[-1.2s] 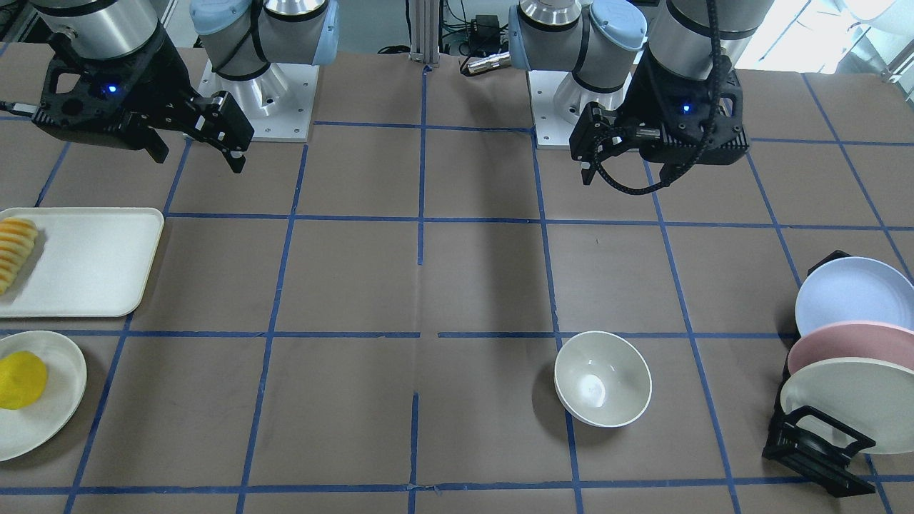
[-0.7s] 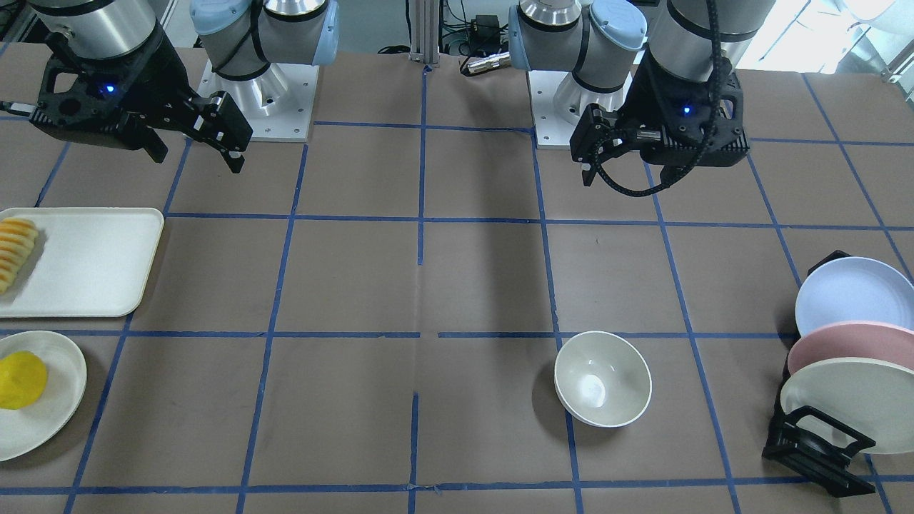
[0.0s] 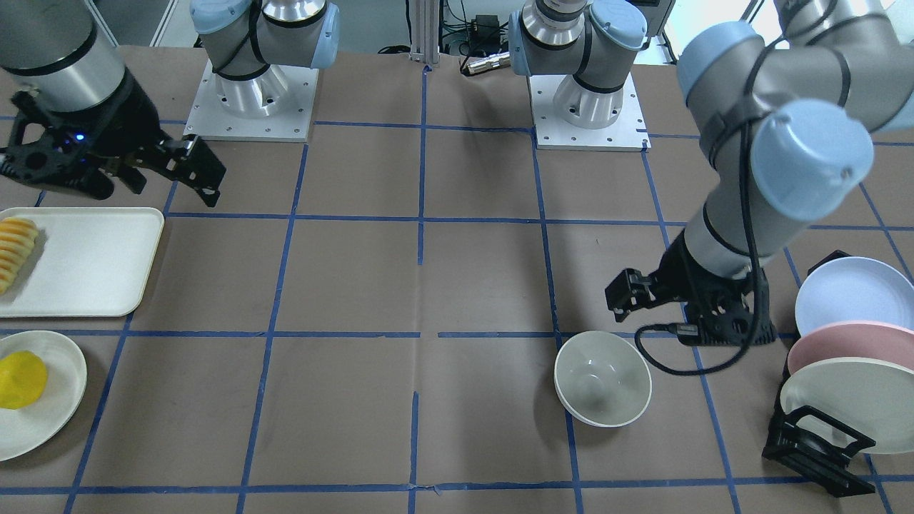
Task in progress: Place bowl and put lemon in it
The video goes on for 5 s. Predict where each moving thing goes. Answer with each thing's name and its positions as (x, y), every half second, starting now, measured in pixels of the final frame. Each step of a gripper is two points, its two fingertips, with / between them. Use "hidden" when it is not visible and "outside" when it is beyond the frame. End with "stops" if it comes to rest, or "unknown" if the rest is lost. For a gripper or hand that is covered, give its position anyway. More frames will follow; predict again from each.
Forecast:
white bowl: (603, 378) (603, 378) (599, 380) (592, 382) (563, 373) (507, 352) (452, 331) (422, 321) stops
yellow lemon: (19, 380) (19, 380) (19, 380) (19, 380) (19, 380) (19, 380) (19, 380) (31, 365) (60, 333) (88, 300) (209, 294)
robot's left gripper: (684, 313)/(620, 314) (682, 372)/(625, 372) (660, 382)/(611, 383) (629, 386)/(620, 386) (617, 380)/(617, 380) (531, 346)/(531, 346) (462, 326)/(462, 326) (463, 327)/(463, 327) (505, 333)/(466, 334) (587, 286)/(525, 285) (634, 221)/(568, 216)
robot's right gripper: (213, 200)/(146, 188) (100, 264)/(32, 254) (32, 292)/outside (24, 345)/outside (39, 378)/outside (45, 385)/outside (49, 385)/outside (47, 375)/(5, 379) (27, 319)/outside (79, 288)/(34, 288) (243, 293)/(199, 288)

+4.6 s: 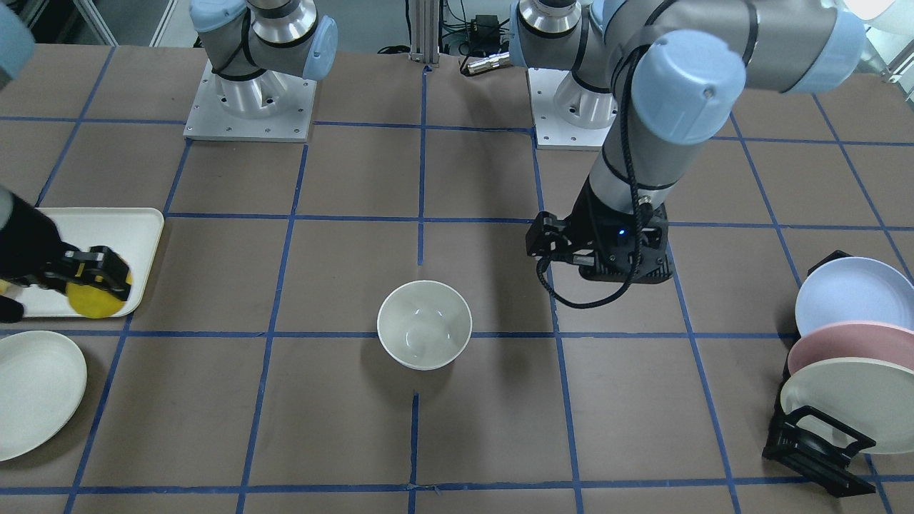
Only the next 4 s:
yellow lemon: (96, 291) (252, 295) (324, 306) (389, 318) (424, 325) stops
robot's left gripper: (608, 269)/(544, 266) (633, 209)/(568, 203) (638, 200)/(572, 195) stops
robot's right gripper: (122, 292)/(77, 290) (279, 295)/(235, 289) (390, 310)/(350, 304) (435, 318)/(397, 315) (438, 324)/(402, 322) (438, 330)/(403, 327) (445, 322)/(391, 317) (363, 289)/(299, 280) (244, 247)/(176, 231)

